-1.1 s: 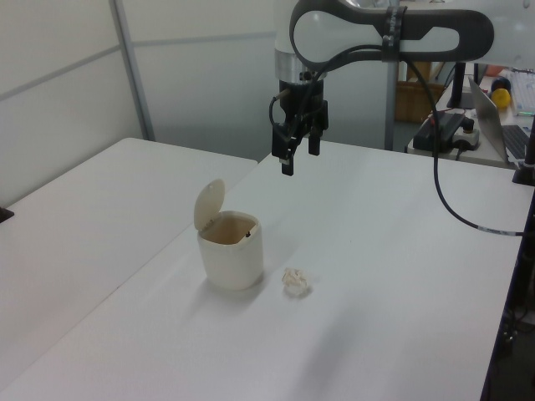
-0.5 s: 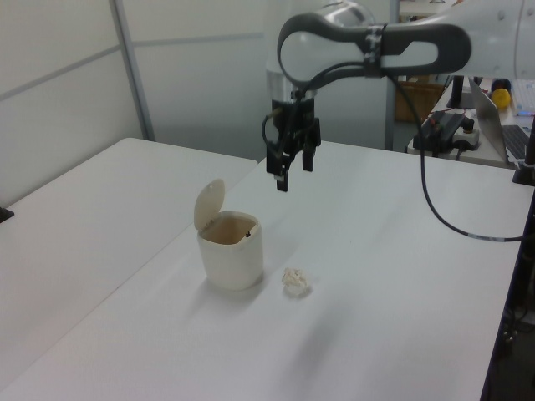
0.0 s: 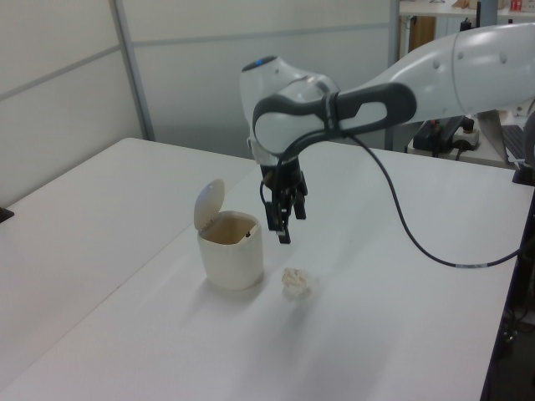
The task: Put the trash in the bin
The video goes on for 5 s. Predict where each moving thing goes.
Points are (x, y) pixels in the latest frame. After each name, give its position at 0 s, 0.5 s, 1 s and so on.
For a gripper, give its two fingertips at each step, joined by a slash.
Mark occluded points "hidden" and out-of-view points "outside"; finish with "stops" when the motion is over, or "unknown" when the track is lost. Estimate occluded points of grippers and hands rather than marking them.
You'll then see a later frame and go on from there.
crumpled white paper ball: (295, 282) (295, 282) (296, 282) (294, 264) (287, 233) (258, 203) (235, 211) hidden hidden hidden hidden
black robot gripper: (285, 242)/(301, 218) (290, 272)/(303, 246) (292, 286)/(304, 260) (292, 274)/(300, 252) (284, 244)/(290, 228) (252, 214)/(261, 202) (227, 223)/(239, 208) (232, 230)/(252, 209) (256, 222)/(276, 199) (280, 189)/(301, 168) (292, 171)/(314, 150)

